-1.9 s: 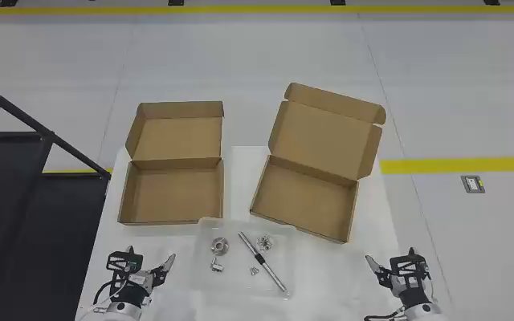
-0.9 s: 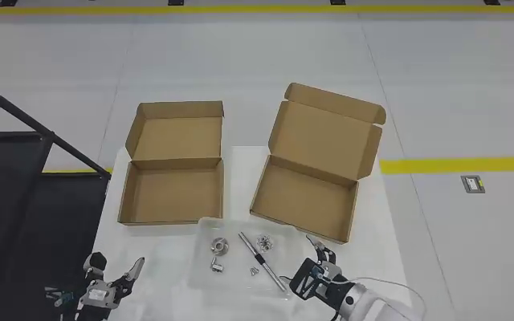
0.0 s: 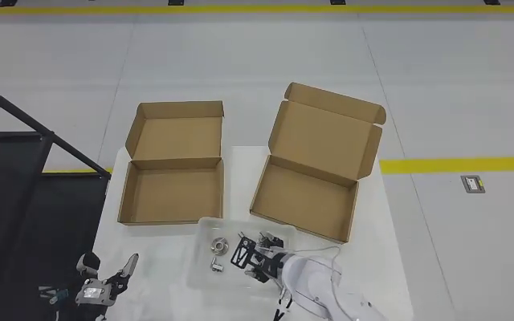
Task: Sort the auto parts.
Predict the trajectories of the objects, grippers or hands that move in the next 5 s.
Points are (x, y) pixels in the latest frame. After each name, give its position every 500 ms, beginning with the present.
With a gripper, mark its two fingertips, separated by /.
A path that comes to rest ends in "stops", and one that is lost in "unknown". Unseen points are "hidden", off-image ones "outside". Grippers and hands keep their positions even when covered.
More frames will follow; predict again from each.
round perforated metal hub: (264, 242) (272, 223) (279, 204) (287, 185) (288, 182) stops
right gripper: (245, 272)/(264, 234) (257, 246)/(275, 215) (269, 220)/(286, 195) (280, 193)/(296, 175) (281, 190)/(296, 174) (280, 187)/(296, 174) (276, 184)/(297, 172) (266, 197)/(290, 173) (251, 234)/(266, 193) (244, 260)/(254, 219) (247, 263)/(259, 232)

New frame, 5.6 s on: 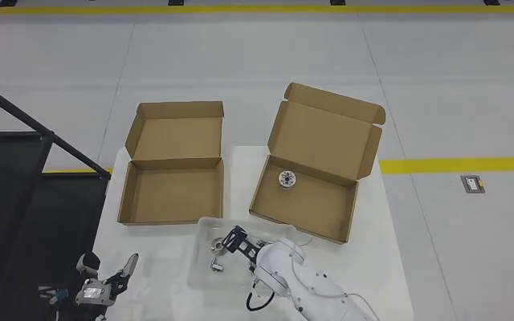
metal shaft with black band: (263, 262) hidden hidden (268, 219) (311, 196) (320, 205) stops
right gripper: (251, 266)/(266, 247) (253, 263)/(263, 255) (250, 255)/(257, 248) (267, 224)/(273, 217) (309, 200)/(316, 194) (313, 210)/(323, 199) (301, 217)/(320, 192) (247, 272)/(250, 235) (238, 282)/(238, 247) (241, 279)/(241, 253) (244, 276)/(244, 258)

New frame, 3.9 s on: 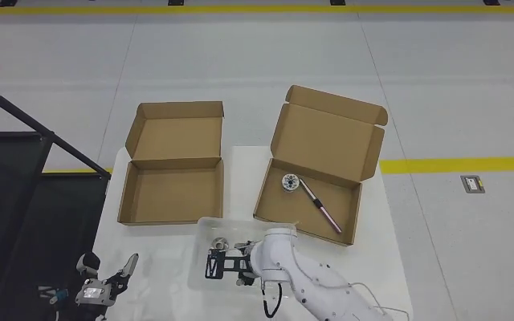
small metal bolt: hidden hidden hidden hidden hidden hidden (247, 272) (247, 272) (244, 269) (241, 265) (239, 264)
right gripper: (238, 282)/(238, 246) (241, 280)/(241, 251) (243, 277)/(243, 257) (245, 274)/(245, 261) (246, 271)/(246, 253) (244, 274)/(245, 249) (242, 267)/(243, 257) (239, 262)/(241, 258) (253, 243)/(256, 239) (267, 224)/(270, 219) (269, 224)/(271, 215)

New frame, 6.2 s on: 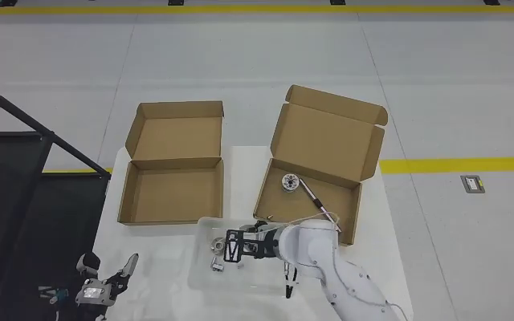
small metal bolt: (270, 217) (277, 217) (284, 216) (285, 214) (284, 216) hidden (282, 219) (282, 219) (282, 219) (282, 219) hidden
small metal bolt: (240, 266) hidden hidden hidden hidden hidden hidden hidden (288, 210) (282, 211) hidden
right gripper: (251, 252)/(251, 229) (248, 264)/(246, 246) (245, 273)/(241, 260) (244, 270)/(241, 263) (245, 267)/(242, 262) (254, 237)/(254, 233) (286, 214)/(289, 210) (290, 211)/(294, 207) (289, 213)/(296, 203) (284, 219)/(294, 198) (266, 240)/(271, 204)

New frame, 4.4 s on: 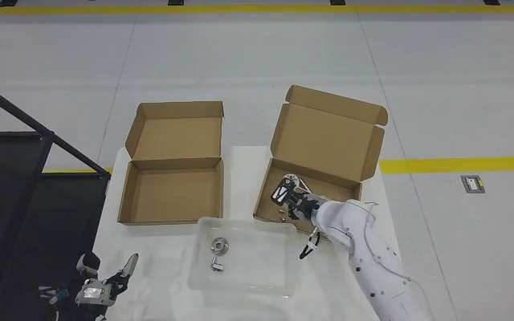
left gripper: (90, 254)/(137, 254) (90, 254)/(137, 254) (101, 237)/(148, 247) (112, 220)/(159, 239) (136, 210)/(175, 241) (162, 208)/(189, 248) (187, 208)/(203, 255) (207, 214)/(214, 259) (213, 215)/(217, 260) (216, 216)/(218, 261) (225, 220)/(219, 264)
right gripper: (288, 214)/(300, 197) (267, 237)/(272, 202) (260, 252)/(266, 210) (253, 266)/(259, 217) (257, 276)/(262, 224) (262, 282)/(266, 229) (267, 289)/(270, 235) (274, 296)/(276, 243) (275, 299)/(278, 245) (277, 296)/(281, 243) (282, 291)/(289, 239)

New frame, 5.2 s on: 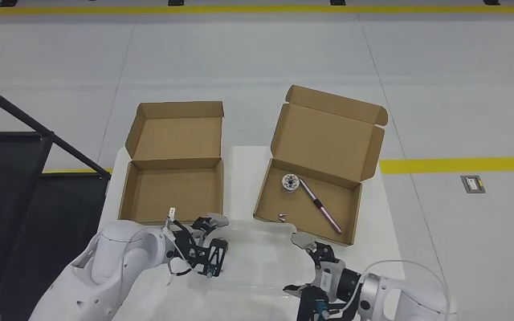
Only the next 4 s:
round metal flange: (219, 246) hidden hidden hidden hidden hidden hidden hidden (229, 240)
left gripper: (228, 221)/(220, 265) (234, 226)/(221, 266) (241, 231)/(222, 267) (242, 235)/(222, 269) (234, 239)/(217, 263) (226, 240)/(214, 255) (225, 240)/(214, 253) (225, 240)/(215, 253) (230, 236)/(221, 249)

